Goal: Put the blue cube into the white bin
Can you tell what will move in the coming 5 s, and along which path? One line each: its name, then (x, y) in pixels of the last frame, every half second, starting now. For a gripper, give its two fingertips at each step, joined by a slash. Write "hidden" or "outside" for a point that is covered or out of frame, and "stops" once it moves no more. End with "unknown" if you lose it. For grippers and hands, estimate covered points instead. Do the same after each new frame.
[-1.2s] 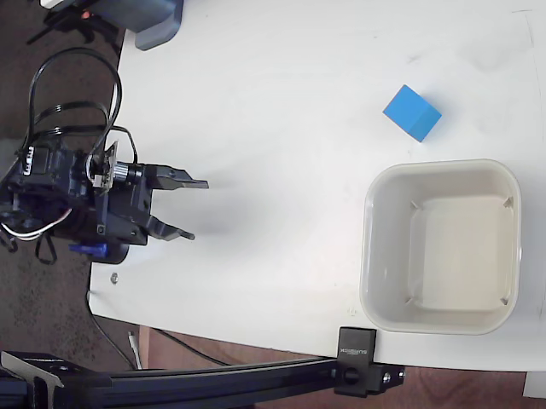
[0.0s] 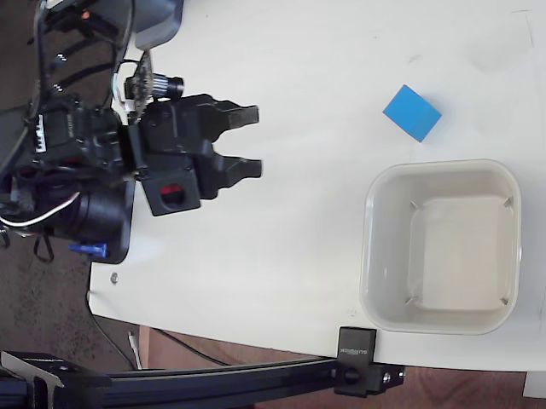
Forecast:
blue cube: (412, 112) (412, 112) (412, 112) (412, 112) (412, 112) (411, 112) (409, 110) (402, 106) (397, 107) (388, 203) (445, 269)
black robot gripper: (258, 114)/(261, 169) (331, 103)/(354, 145) (368, 93)/(399, 130) (379, 84)/(414, 120) (387, 88)/(422, 125) (393, 88)/(426, 123) (397, 88)/(428, 119) (392, 91)/(424, 116) (386, 90)/(419, 122) (395, 177)/(402, 232) (409, 223)/(397, 301)

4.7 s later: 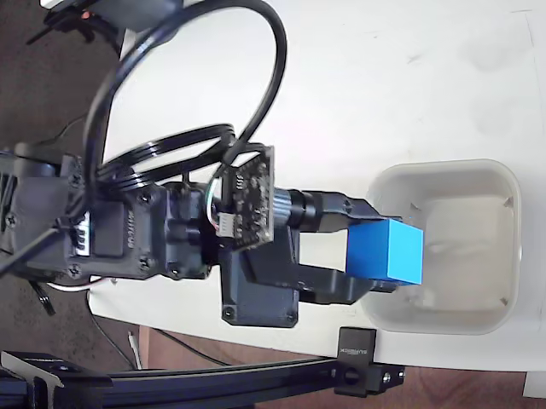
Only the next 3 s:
blue cube: (385, 251) (485, 281) (453, 269) stops
black robot gripper: (401, 222)/(396, 287) (414, 224)/(398, 311) (235, 173)/(212, 240) (223, 177)/(203, 238) (210, 181)/(193, 235) (207, 186)/(191, 238) (207, 190)/(190, 242)

